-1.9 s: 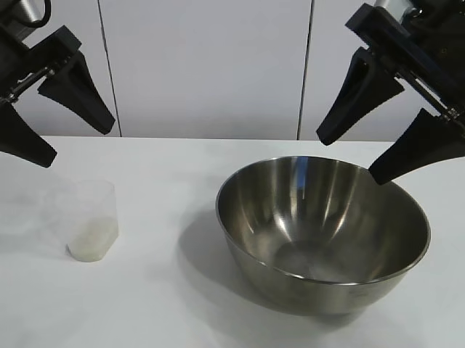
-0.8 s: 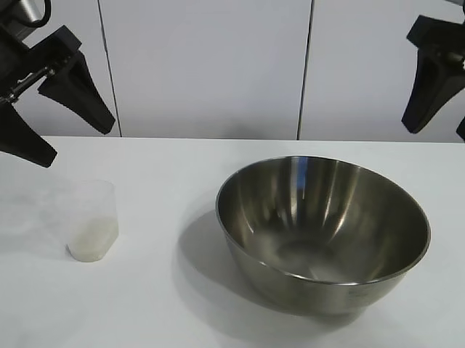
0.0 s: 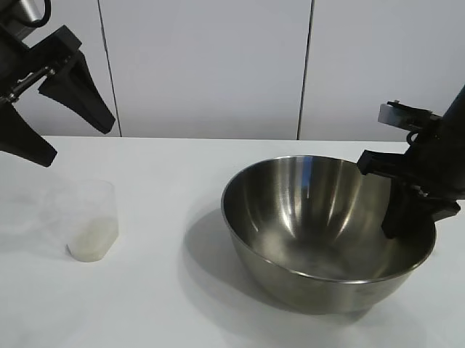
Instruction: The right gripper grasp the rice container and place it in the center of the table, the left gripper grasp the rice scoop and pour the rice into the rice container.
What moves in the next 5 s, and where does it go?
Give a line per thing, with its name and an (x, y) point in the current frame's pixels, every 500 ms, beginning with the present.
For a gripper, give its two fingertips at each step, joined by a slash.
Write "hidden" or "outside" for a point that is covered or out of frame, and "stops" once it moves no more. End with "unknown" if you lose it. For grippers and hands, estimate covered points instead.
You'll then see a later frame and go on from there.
stainless steel bowl: (328, 232) (306, 177) (214, 183) (208, 218) (206, 228) stops
right gripper: (389, 233)/(407, 239) (371, 188)/(385, 195) (292, 191)/(307, 198) (281, 217)/(297, 221) (262, 191)/(314, 203) outside outside outside outside outside outside

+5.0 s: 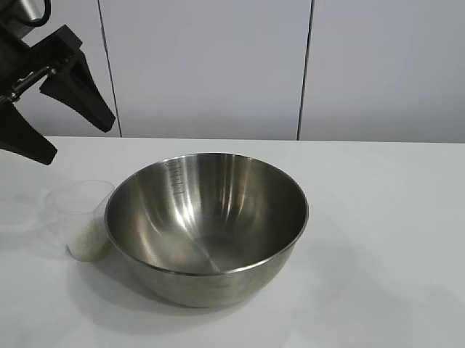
left gripper: (110, 125)/(52, 158) (110, 125)/(52, 158) (110, 125)/(52, 157) (94, 104)/(38, 134) (63, 64)/(11, 90) outside outside (50, 164)/(46, 160) (40, 197)/(36, 194) (42, 228)/(38, 224) (51, 230)/(47, 226)

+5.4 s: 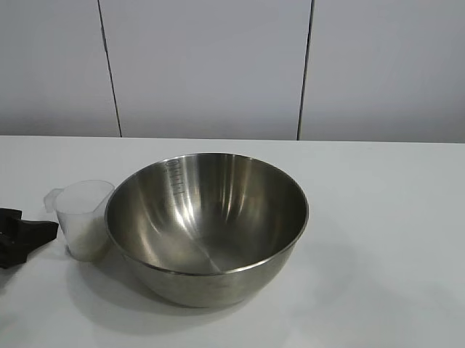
clear plastic rice scoop: (84, 220) (84, 220) (78, 219) (64, 189) (78, 131) (121, 106) (156, 115) (173, 118) hidden (39, 102) (31, 150)
white rice: (92, 240) (92, 240) (85, 239) (72, 209) (85, 153) (127, 143) (169, 178) (203, 231) (209, 250) stops
left gripper: (57, 231)/(54, 228) (65, 216)/(60, 214) (63, 206)/(56, 206) (48, 176)/(40, 177) (62, 110)/(54, 113) (121, 71)/(112, 73) (181, 73)/(171, 75) (205, 77)/(197, 78) outside (15, 86)/(7, 91) (6, 134)/(1, 138)

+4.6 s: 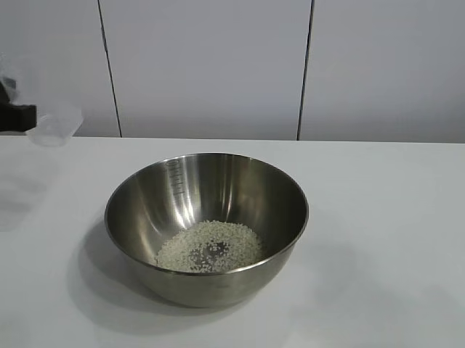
clear plastic rice scoop: (39, 102) (32, 161) (34, 199) (42, 223) (45, 225) stops
left gripper: (15, 86)/(7, 91) (8, 144)/(2, 148) (14, 182)/(6, 185) (20, 203)/(13, 206) (15, 219)/(9, 218) outside outside outside outside outside outside

